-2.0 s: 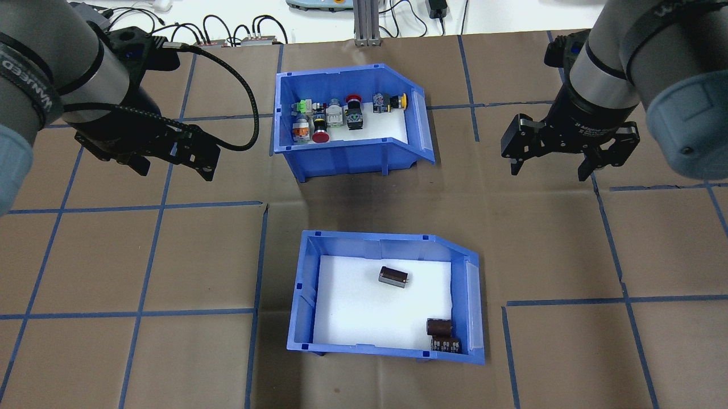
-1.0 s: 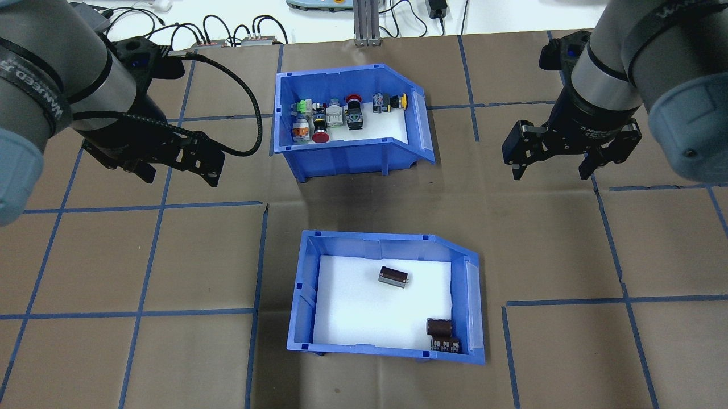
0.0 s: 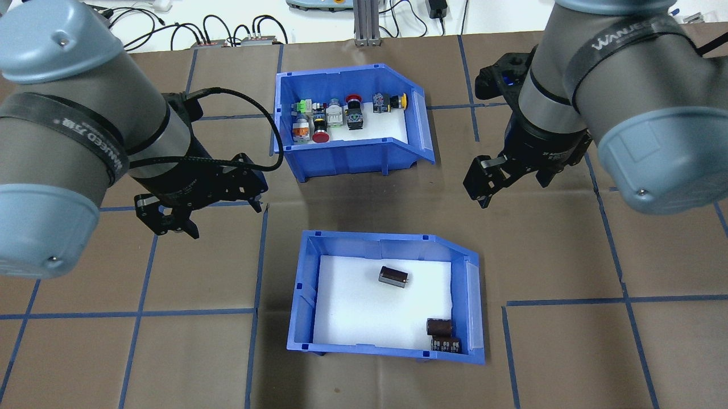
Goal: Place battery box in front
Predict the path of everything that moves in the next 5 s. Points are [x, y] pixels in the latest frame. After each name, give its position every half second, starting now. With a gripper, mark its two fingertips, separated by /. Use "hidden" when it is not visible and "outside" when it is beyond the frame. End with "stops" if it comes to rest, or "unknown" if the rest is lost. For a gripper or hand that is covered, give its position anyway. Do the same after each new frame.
blue bin with dark batteries: [387, 297] [387, 297] [387, 297] [387, 297] [387, 297] [387, 297] [387, 297] [389, 283] [387, 267] [359, 238] [311, 189]
blue bin with colorful push buttons: [354, 123] [354, 123] [354, 123] [354, 123] [354, 123] [354, 123] [354, 123] [355, 119] [367, 100] [431, 62] [517, 55]
robot's left gripper: [198, 231]/[255, 208] [257, 280]/[303, 238] [313, 345]/[334, 288] [344, 354]/[351, 297] [354, 358]/[356, 303] [354, 362]/[354, 310] [352, 345]/[352, 324] [364, 327]/[364, 327] [373, 321]/[373, 321] [345, 296]/[345, 296] [283, 239]/[283, 239]
robot's right gripper: [484, 201]/[540, 182] [470, 207]/[516, 176] [454, 154]/[481, 116] [402, 131]/[411, 90] [340, 142]/[341, 103] [334, 162]/[334, 128] [337, 167]/[337, 148] [337, 154]/[337, 152] [347, 132]/[347, 130] [412, 90]/[412, 88] [511, 78]/[510, 77]

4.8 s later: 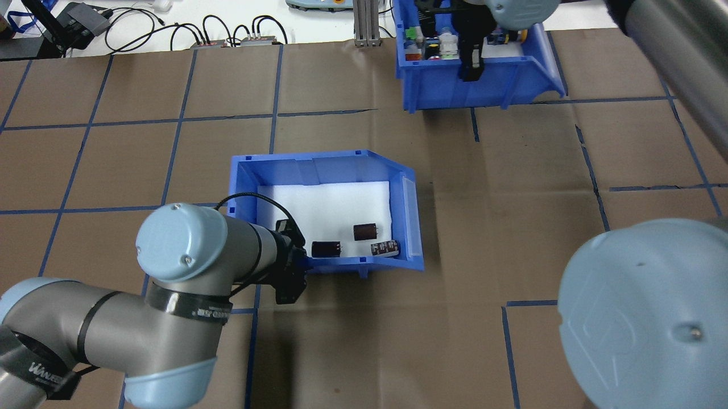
blue bin with dark batteries: [326, 212] [294, 164] [322, 133] [362, 117] [384, 115] [387, 122] stops
blue bin with colorful push buttons: [479, 49] [559, 63] [593, 94] [595, 129] [599, 153] [600, 169] [586, 192] [552, 220] [494, 238] [435, 251] [416, 261]
robot's left gripper: [311, 267]/[311, 267] [272, 210]/[272, 210] [305, 172]/[305, 172] [350, 147]/[350, 146] [371, 164]/[368, 127] [384, 164]/[380, 125] [323, 149]/[332, 104] [212, 130]/[257, 96] [149, 101]/[207, 99] [146, 103]/[205, 104] [154, 108]/[211, 109]
robot's right gripper: [462, 79]/[462, 77] [556, 88]/[556, 86] [593, 122]/[592, 120] [595, 166]/[594, 164] [603, 189]/[601, 187] [602, 210]/[601, 207] [590, 237]/[590, 234] [549, 266]/[548, 263] [484, 291]/[483, 287] [415, 305]/[415, 301] [396, 329]/[397, 292]

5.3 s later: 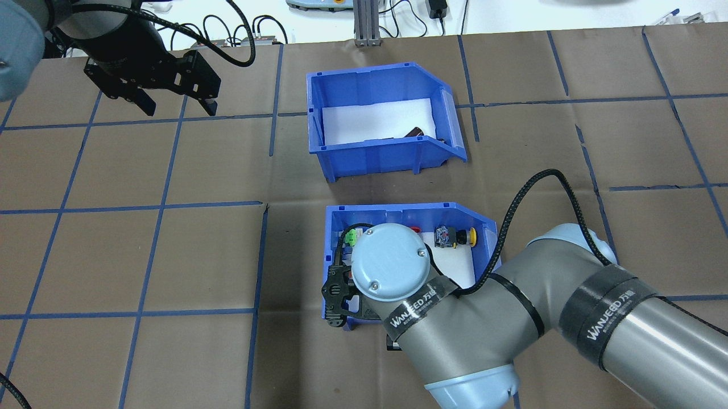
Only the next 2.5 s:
robot's right gripper: [397, 338]/[397, 286] [395, 321]/[397, 267] [410, 261]/[425, 208] [449, 199]/[494, 169] [491, 162]/[552, 159] [513, 146]/[577, 154]

